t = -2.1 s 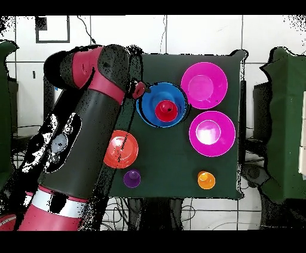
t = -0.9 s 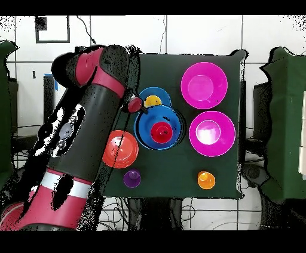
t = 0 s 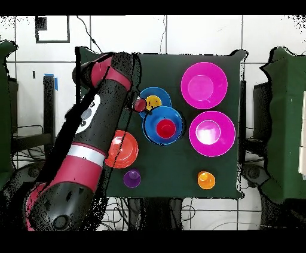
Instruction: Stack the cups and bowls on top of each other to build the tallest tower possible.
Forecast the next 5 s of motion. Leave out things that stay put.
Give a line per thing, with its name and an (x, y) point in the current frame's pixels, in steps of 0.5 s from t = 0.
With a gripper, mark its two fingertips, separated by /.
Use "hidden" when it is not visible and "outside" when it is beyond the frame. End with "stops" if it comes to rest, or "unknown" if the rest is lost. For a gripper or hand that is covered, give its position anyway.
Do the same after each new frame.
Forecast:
blue bowl: (163, 126) (156, 122) (152, 118) (151, 117) (154, 116) (154, 116) (153, 117) (153, 111) (153, 104) (151, 100) (149, 99)
red cup: (166, 129) (159, 124) (155, 119) (154, 118) (157, 118) (157, 118) (156, 118) (157, 113) (154, 105) (153, 100) (151, 99)
yellow cup: (153, 104) (152, 102) (152, 97) (152, 95) (153, 95) (153, 95) (151, 99) (151, 99) hidden hidden hidden
gripper: (150, 112)/(150, 112) (144, 109)/(144, 109) (140, 105)/(140, 105) (140, 103)/(140, 103) (142, 102)/(142, 102) (142, 103)/(142, 103) (141, 104)/(141, 104) (141, 98)/(141, 98) (138, 92)/(138, 92) (136, 90)/(136, 90) (134, 89)/(134, 89)

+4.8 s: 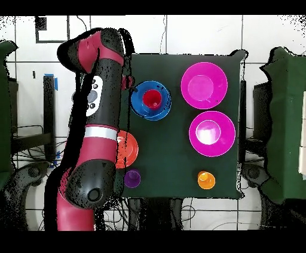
blue bowl: (150, 99) (148, 98) (148, 97) (149, 89) (151, 88) (153, 91) (153, 91) (152, 90) (152, 91) (153, 98) (153, 102)
red cup: (152, 99) (150, 99) (150, 97) (152, 89) (154, 89) (155, 92) (157, 92) (156, 92) (156, 93) (157, 100) (157, 104)
gripper: (135, 89)/(135, 89) (134, 89)/(134, 89) (135, 88)/(135, 88) (133, 78)/(133, 78) (135, 75)/(135, 75) (136, 79)/(136, 79) (139, 78)/(139, 78) (138, 77)/(138, 77) (137, 78)/(137, 78) (139, 84)/(139, 84) (140, 88)/(140, 88)

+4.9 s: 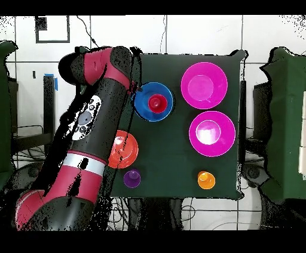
blue bowl: (153, 102) (151, 102) (150, 102) (152, 103) (157, 105) (159, 107) (157, 106) (155, 103) (154, 102) stops
red cup: (158, 104) (155, 104) (154, 104) (156, 104) (161, 106) (162, 108) (161, 107) (158, 103) (157, 103) (157, 102) (155, 102)
gripper: (140, 88)/(140, 88) (139, 88)/(139, 88) (135, 89)/(135, 89) (137, 89)/(137, 89) (144, 92)/(144, 92) (145, 94)/(145, 94) (143, 93)/(143, 93) (140, 91)/(140, 91) (140, 92)/(140, 92) (139, 92)/(139, 92) (137, 93)/(137, 93)

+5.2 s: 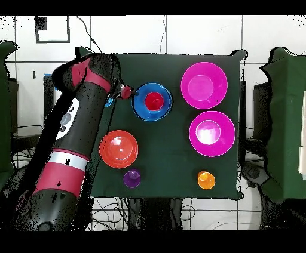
blue bowl: (151, 102) (147, 103) (144, 100) (144, 100) (145, 100) (145, 101) (146, 101) (148, 103) (149, 105) (150, 106) (142, 113)
red cup: (154, 102) (150, 104) (148, 102) (148, 101) (148, 101) (149, 102) (150, 102) (152, 104) (153, 106) (153, 108) (143, 116)
gripper: (136, 93)/(136, 93) (133, 91)/(133, 91) (130, 88)/(130, 88) (129, 88)/(129, 88) (130, 89)/(130, 89) (131, 89)/(131, 89) (131, 89)/(131, 89) (133, 91)/(133, 91) (135, 93)/(135, 93) (134, 92)/(136, 94) (132, 91)/(139, 95)

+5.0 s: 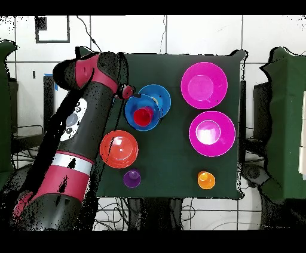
blue bowl: (142, 113) (130, 116) (125, 117) stops
red cup: (143, 116) (116, 113) (104, 112) (104, 111) hidden hidden hidden (103, 116) (103, 129) (103, 132) (103, 132)
light blue cup: hidden hidden hidden (106, 99) hidden hidden hidden (104, 102) (100, 111) (95, 114) (84, 111)
gripper: (132, 91)/(139, 95) (133, 91)/(139, 94) (136, 93)/(136, 93) (138, 87)/(138, 87) (137, 86)/(138, 86) (126, 87)/(132, 90) (117, 85)/(123, 88) (107, 93)/(112, 96) (100, 104)/(101, 110) (105, 106)/(105, 113) (111, 110)/(111, 116)

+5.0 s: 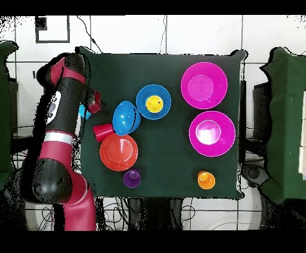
blue bowl: (127, 118) (127, 118) (127, 118) (127, 118) (127, 119) (129, 118) (131, 118) (132, 118) (132, 116) (130, 113) (128, 112)
blue bowl: (153, 102) (153, 102) (153, 102) (153, 102) (153, 102) (156, 100) (158, 99) stops
light blue cup: (84, 111) (87, 112) (89, 114) (92, 115) (93, 115) (94, 115) (94, 116) hidden (92, 115) hidden hidden
gripper: (111, 110)/(111, 116) (113, 110)/(114, 115) (116, 108)/(116, 114) (122, 106)/(123, 112) (125, 106)/(126, 111) (128, 110)/(128, 110) (128, 110)/(128, 110) (130, 108)/(130, 108) (135, 104)/(135, 104) (131, 100)/(131, 100) (127, 102)/(127, 102)

